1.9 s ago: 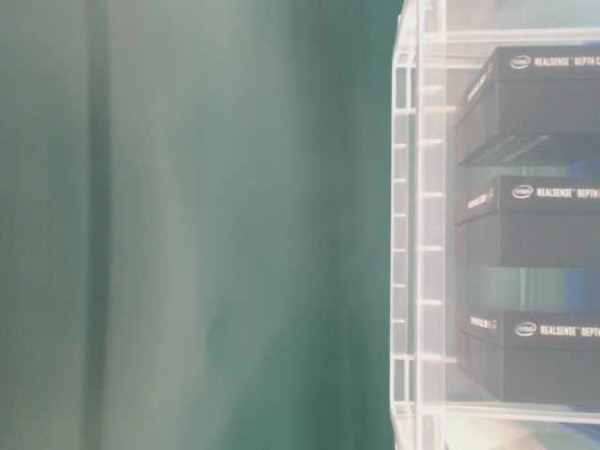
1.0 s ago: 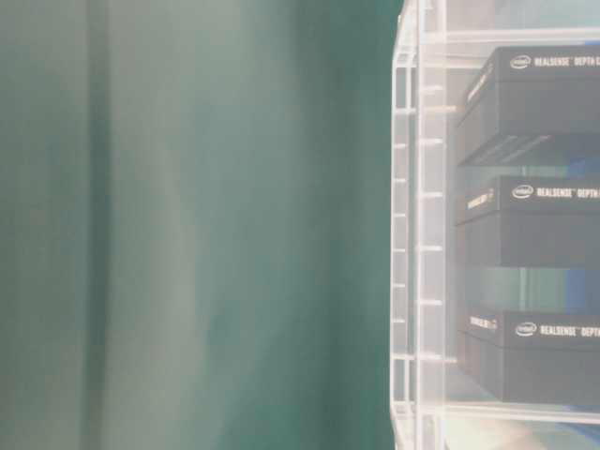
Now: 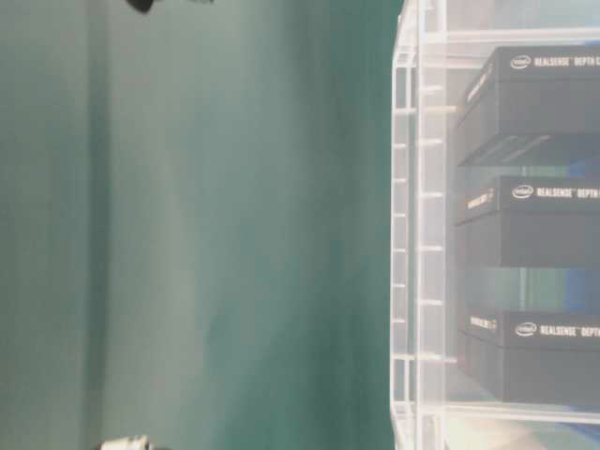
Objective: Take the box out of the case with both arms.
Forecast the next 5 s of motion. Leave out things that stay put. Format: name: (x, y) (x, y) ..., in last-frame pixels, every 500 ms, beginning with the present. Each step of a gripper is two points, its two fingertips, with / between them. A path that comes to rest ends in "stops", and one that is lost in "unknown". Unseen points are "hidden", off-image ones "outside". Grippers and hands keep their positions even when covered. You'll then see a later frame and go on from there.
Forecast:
left gripper: outside outside outside (298, 293)/(305, 375) (308, 281)/(313, 365) stops

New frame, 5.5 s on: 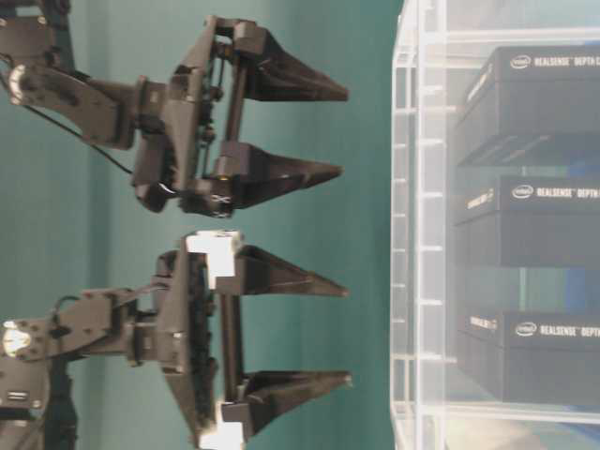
black RealSense box: (536, 105) (536, 105) (536, 105) (536, 108) (535, 110) (535, 110) (537, 108) (536, 110) (511, 112) (376, 115) (282, 120)
black RealSense box: (538, 354) (538, 354) (538, 354) (538, 352) (538, 350) (538, 353) (537, 354) (536, 360) (514, 363) (409, 345) (279, 349)
left gripper: (348, 292)/(351, 378) (421, 307)/(421, 392) (459, 305)/(460, 390) (467, 300)/(471, 383) (475, 295)/(482, 376) (477, 300)/(481, 379) (473, 307)/(474, 389) (470, 315)/(470, 396) (441, 320)/(441, 400) (338, 302)/(340, 379) (220, 306)/(214, 387)
right gripper: (341, 170)/(348, 95) (398, 168)/(399, 95) (451, 163)/(450, 86) (459, 166)/(460, 90) (467, 169)/(470, 93) (469, 167)/(472, 94) (474, 165)/(477, 93) (475, 167)/(478, 94) (442, 167)/(444, 95) (330, 172)/(333, 100) (232, 171)/(238, 100)

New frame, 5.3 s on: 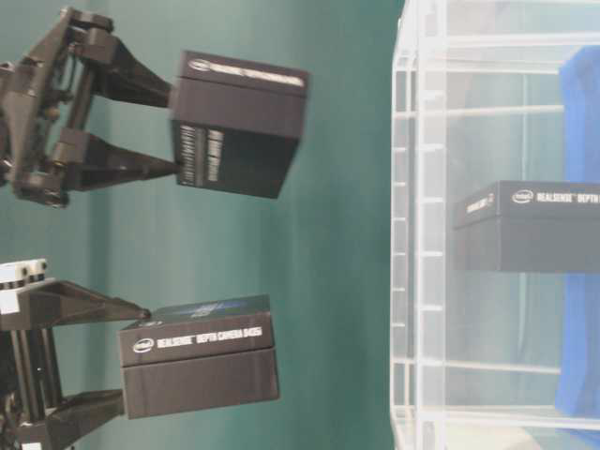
black RealSense box: (238, 124) (223, 121) (223, 121) (223, 121) (223, 121) (223, 121) (225, 113) (173, 78) (121, 43) (111, 32) (103, 23)
black RealSense box: (200, 357) (184, 349) (184, 349) (185, 350) (185, 352) (185, 352) (186, 353) (144, 392) (102, 431) (101, 434) (101, 437)
left gripper: (149, 314)/(135, 397) (135, 306)/(120, 388) (135, 307)/(120, 389) (136, 308)/(121, 390) (136, 309)/(121, 391) (136, 309)/(121, 391) (133, 309)/(122, 392) (67, 351)/(61, 421) (1, 393)/(1, 448) (0, 401)/(0, 448) (0, 407)/(0, 448)
right gripper: (179, 169)/(186, 98) (161, 164)/(170, 97) (161, 164)/(171, 98) (161, 164)/(171, 98) (160, 164)/(171, 98) (160, 164)/(171, 98) (158, 157)/(170, 93) (82, 107)/(95, 47) (5, 57)/(19, 0) (2, 49)/(8, 0) (0, 42)/(0, 0)

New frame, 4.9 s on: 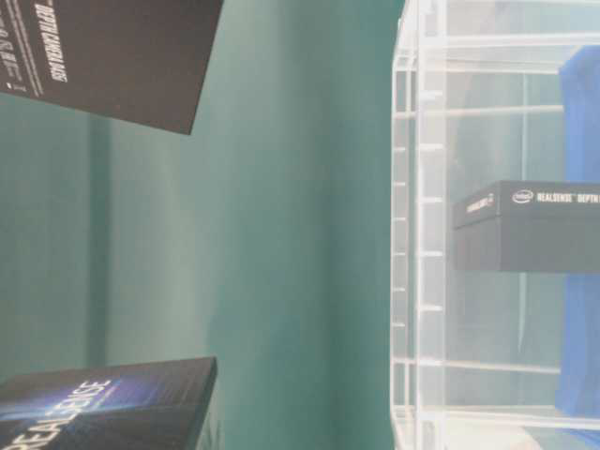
black RealSense box: (103, 23) (104, 23) (104, 23) (110, 24) (246, 23) (490, 35) (580, 45) (577, 56) hidden hidden hidden
black RealSense box: (101, 437) (101, 435) (99, 434) (103, 434) (234, 436) (496, 434) (578, 431) (582, 430) (586, 431) hidden hidden
left gripper: (0, 408)/(0, 448) (0, 403)/(0, 448) (0, 403)/(0, 448) (1, 402)/(1, 448) (115, 399)/(114, 448) (405, 403)/(402, 448) (598, 440)/(598, 448) (598, 438)/(598, 448) (598, 432)/(598, 448) (568, 420)/(566, 448) (413, 396)/(404, 448)
right gripper: (0, 42)/(0, 0) (0, 42)/(0, 0) (0, 42)/(0, 0) (2, 43)/(6, 0) (127, 49)/(138, 0) (402, 58)/(409, 0) (598, 32)/(598, 0) (598, 55)/(598, 0) (598, 65)/(598, 0) (559, 71)/(560, 0) (381, 78)/(386, 0)

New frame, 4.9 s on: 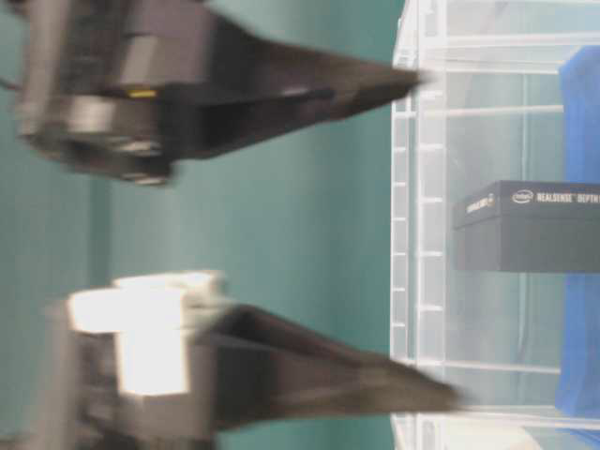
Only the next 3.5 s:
left gripper: (464, 400)/(455, 448) (242, 383)/(231, 448) (161, 421)/(148, 448) outside outside outside outside outside
right gripper: (422, 79)/(427, 0) (241, 76)/(250, 0) (173, 36)/(185, 0) outside outside outside outside outside

